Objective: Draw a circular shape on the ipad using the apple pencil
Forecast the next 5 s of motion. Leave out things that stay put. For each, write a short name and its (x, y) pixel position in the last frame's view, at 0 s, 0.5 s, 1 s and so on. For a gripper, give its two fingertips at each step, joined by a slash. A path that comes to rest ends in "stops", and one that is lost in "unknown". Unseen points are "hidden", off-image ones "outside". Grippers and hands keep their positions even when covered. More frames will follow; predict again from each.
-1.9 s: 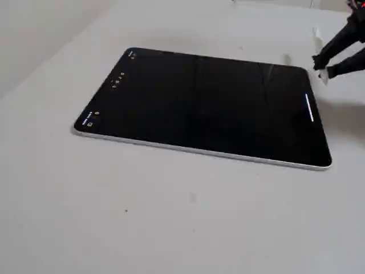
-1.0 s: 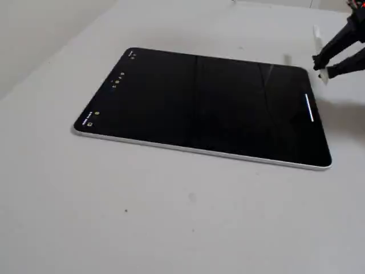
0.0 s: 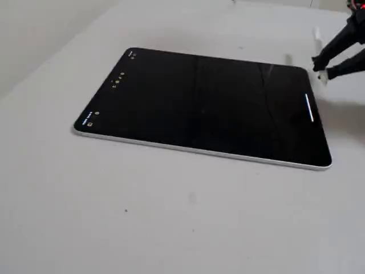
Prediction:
white Apple Pencil: (321, 56) (293, 29) (271, 4) (238, 18) (205, 31) (188, 40) (194, 42) (201, 43) (192, 39) (188, 39) (189, 28)
black robot gripper: (316, 65)/(323, 75) (292, 36)/(292, 45) (267, 13)/(264, 19) (236, 30)/(233, 37) (205, 47)/(203, 56) (190, 58)/(187, 67) (196, 59)/(194, 69) (203, 60)/(201, 70) (194, 57)/(191, 67) (190, 57)/(187, 67) (189, 42)/(186, 50)

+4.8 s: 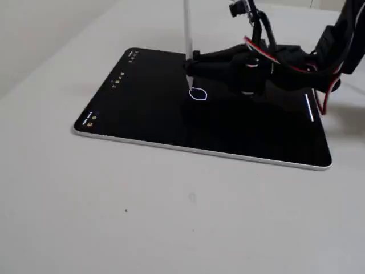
white Apple Pencil: (188, 39) (190, 12) (218, 6) (265, 15) (311, 23) (331, 41) (332, 57) (332, 62) stops
black robot gripper: (189, 58)/(186, 68) (189, 17)/(186, 22) (217, 5)/(215, 10) (263, 12)/(263, 21) (308, 20)/(311, 31) (328, 44)/(334, 55) (330, 68)/(339, 78) (330, 73)/(339, 83) stops

